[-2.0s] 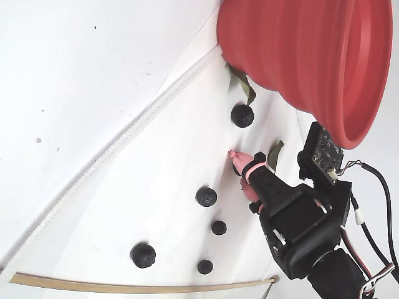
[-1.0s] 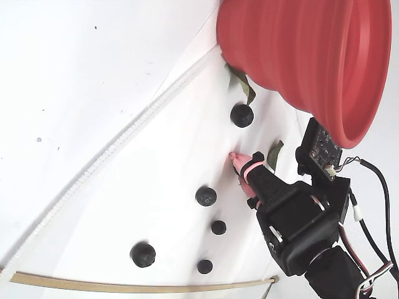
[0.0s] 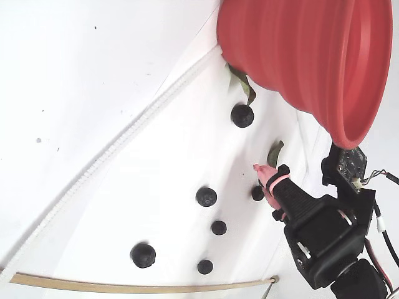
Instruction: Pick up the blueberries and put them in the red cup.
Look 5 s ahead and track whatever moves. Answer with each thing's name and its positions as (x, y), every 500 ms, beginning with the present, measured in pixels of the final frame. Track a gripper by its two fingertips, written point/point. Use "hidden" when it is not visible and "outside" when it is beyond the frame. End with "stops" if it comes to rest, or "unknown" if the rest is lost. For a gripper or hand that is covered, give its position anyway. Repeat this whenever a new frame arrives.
small blueberry: (266, 181) (295, 183) (307, 180) (336, 170) (358, 162) (366, 150) (376, 134) (386, 117) hidden hidden hidden
pink-tipped black gripper: (259, 168)/(264, 188) (288, 170)/(292, 191) (300, 167)/(304, 188) (329, 158)/(332, 179) (353, 150)/(354, 171) (364, 139)/(365, 161) (377, 124)/(379, 147) (390, 109)/(392, 133) (394, 114)/(396, 138) (393, 131)/(394, 155) (371, 164)/(376, 182)

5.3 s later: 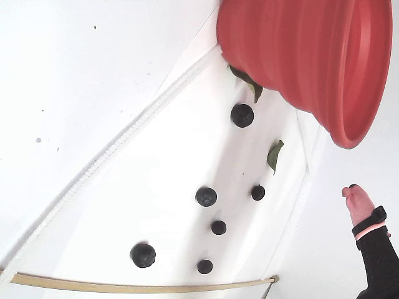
red cup: (310, 55) (310, 55) (310, 55) (310, 55) (310, 55) (310, 54) (312, 49) (315, 44) (316, 41) (318, 37) (320, 34)
curled green leaf: (248, 80) (248, 80) (248, 80) (248, 80) (248, 80) (247, 80) (244, 80) (241, 79) (239, 79) (239, 76) (239, 73)
pink-tipped black gripper: (350, 190)/(360, 202) (311, 214)/(330, 221) (279, 217)/(300, 222) (256, 202)/(279, 210) (243, 176)/(267, 187) (233, 153)/(257, 166) (232, 138)/(256, 153) (231, 124)/(255, 139) (225, 116)/(251, 132) (225, 109)/(250, 124) (227, 105)/(251, 119)

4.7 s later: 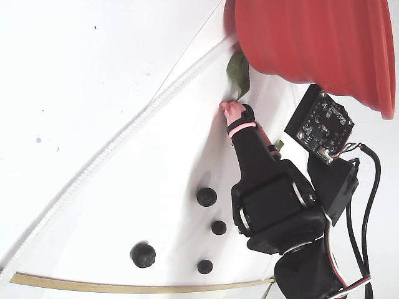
large blueberry: (243, 115) (243, 115) (243, 117) (242, 119) (241, 130) (240, 146) (243, 161) (250, 178) (263, 190) (281, 197) (302, 191)
red cup: (319, 34) (320, 34) (320, 34) (319, 35) (316, 41) (312, 49) (310, 54) stops
curled green leaf: (239, 73) (239, 73) (239, 74) (239, 75) (242, 76) (246, 78) stops
white pipe cleaner: (111, 149) (111, 149) (111, 149) (111, 149) (111, 152) (111, 158) (111, 161) stops
pink-tipped black gripper: (227, 105)/(251, 120) (228, 105)/(251, 119) (228, 106)/(250, 121) (229, 108)/(249, 123) (228, 119)/(249, 133) (226, 136)/(248, 149) (227, 152)/(251, 164) (235, 170)/(258, 180) (248, 183)/(271, 192) (265, 191)/(289, 199) (286, 186)/(309, 193)

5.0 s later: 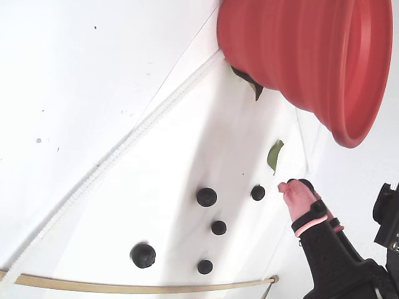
large blueberry: (302, 191) (353, 167) (378, 156) hidden hidden hidden hidden hidden hidden hidden hidden
pink-tipped black gripper: (286, 186)/(309, 193) (342, 160)/(360, 174) (371, 141)/(378, 166) (371, 141)/(378, 165) (370, 140)/(379, 164) (364, 147)/(374, 170) (334, 187)/(350, 201) (305, 226)/(325, 232) (272, 251)/(294, 253) (248, 244)/(272, 249) (227, 231)/(254, 238)

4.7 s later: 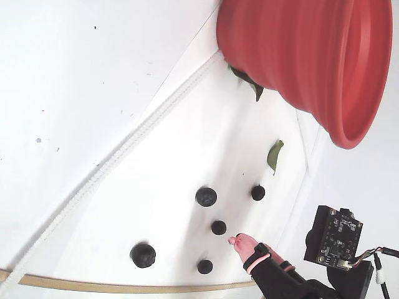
medium blueberry: (206, 197) (206, 197) (206, 197) (206, 197) (206, 197) (206, 197) (206, 197) (207, 197) (211, 200) (222, 207) (235, 214)
pink-tipped black gripper: (236, 240)/(261, 245) (222, 225)/(249, 233) (208, 211)/(236, 221) (204, 199)/(233, 210) (202, 190)/(230, 202) (198, 185)/(225, 199) (194, 184)/(219, 199) (196, 185)/(217, 200) (200, 188)/(220, 203) (211, 195)/(231, 210) (224, 201)/(244, 216)

